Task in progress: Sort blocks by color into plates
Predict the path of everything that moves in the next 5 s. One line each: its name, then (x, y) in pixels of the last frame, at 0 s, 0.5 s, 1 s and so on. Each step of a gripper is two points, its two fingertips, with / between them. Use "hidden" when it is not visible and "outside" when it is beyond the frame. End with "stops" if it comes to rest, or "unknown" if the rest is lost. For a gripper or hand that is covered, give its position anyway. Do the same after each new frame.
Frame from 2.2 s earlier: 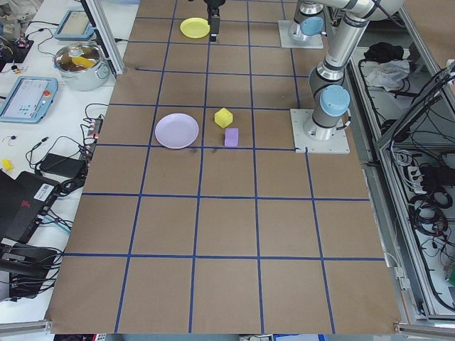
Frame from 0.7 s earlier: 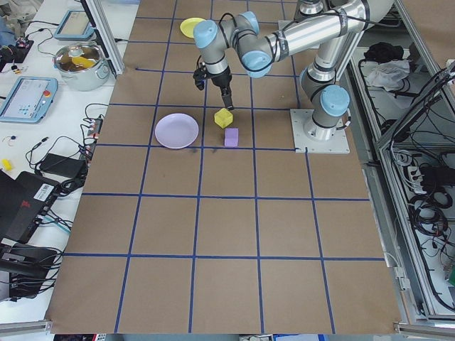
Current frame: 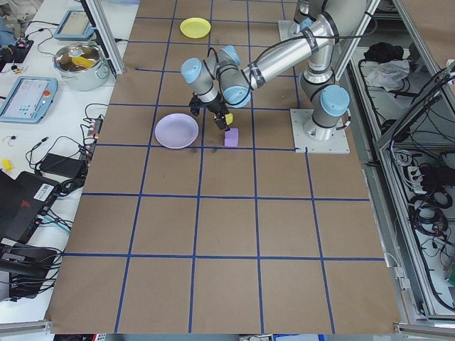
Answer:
purple block: (231, 137) (231, 137) (231, 137) (231, 137) (230, 136) (227, 133) (198, 129) (183, 129) (178, 132) (177, 134) (176, 136)
robot's left gripper: (227, 130)/(227, 115) (228, 137)/(227, 122) (231, 141)/(230, 126) (234, 142)/(234, 132) (233, 138)/(233, 138) (230, 134)/(230, 134) (202, 126)/(202, 126) (181, 134)/(182, 130) (179, 140)/(180, 126) (179, 136)/(180, 122) (181, 120)/(179, 107)

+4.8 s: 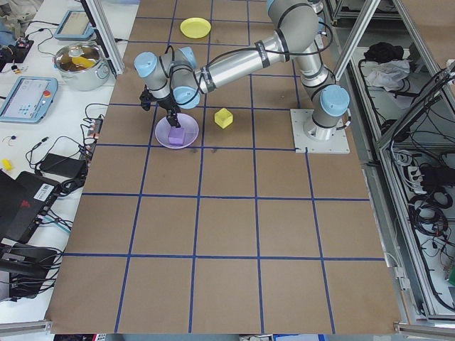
yellow block: (223, 118) (223, 118) (223, 118) (223, 118) (223, 118) (223, 118) (223, 118) (223, 111) (222, 99) (222, 87) (223, 78)
robot's left gripper: (179, 127)/(179, 113) (200, 113)/(193, 101) (224, 113)/(214, 103) (232, 119)/(222, 109) (232, 122)/(222, 111) (232, 121)/(221, 110) (227, 123)/(218, 113) (226, 122)/(222, 117) (225, 118)/(225, 118) (221, 96)/(221, 96) (225, 64)/(224, 63)

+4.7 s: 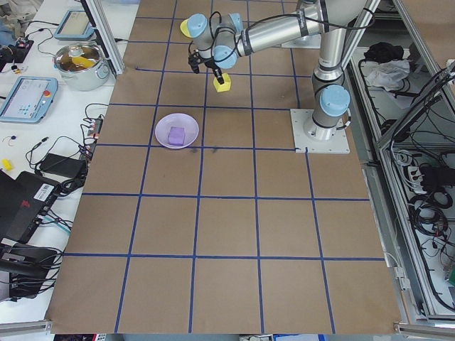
yellow block: (222, 82) (224, 75) (227, 67) (230, 60) stops
robot's left gripper: (221, 82)/(221, 81) (228, 57)/(228, 57) (228, 57)/(228, 55) (229, 62)/(228, 51) (228, 62)/(227, 49) (220, 58)/(219, 45) (208, 59)/(208, 46) (205, 46)/(206, 33) (211, 32)/(211, 18) (216, 29)/(216, 15) (217, 31)/(217, 17)
robot's right gripper: outside outside outside outside outside outside (201, 0)/outside (207, 12)/(207, 4) (219, 33)/(220, 23) (223, 47)/(224, 36) (224, 56)/(224, 46)

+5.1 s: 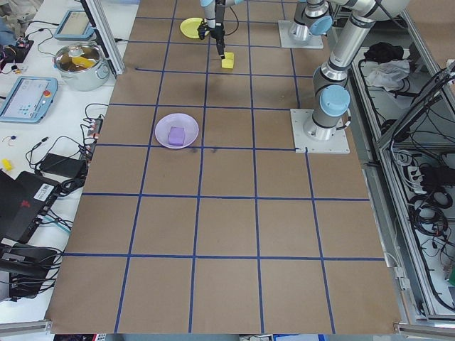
yellow block: (227, 60) (227, 60) (224, 56) (218, 47) (204, 28) (194, 17) (193, 19) (191, 21) (192, 24) (192, 27) (192, 28)
robot's right gripper: (223, 58)/(224, 48) (227, 65)/(226, 54) (226, 62)/(226, 62) (222, 55)/(222, 55) (201, 27)/(201, 27) (190, 10)/(190, 10) (191, 20)/(191, 12) (190, 22)/(188, 14) (190, 18)/(189, 8) outside outside

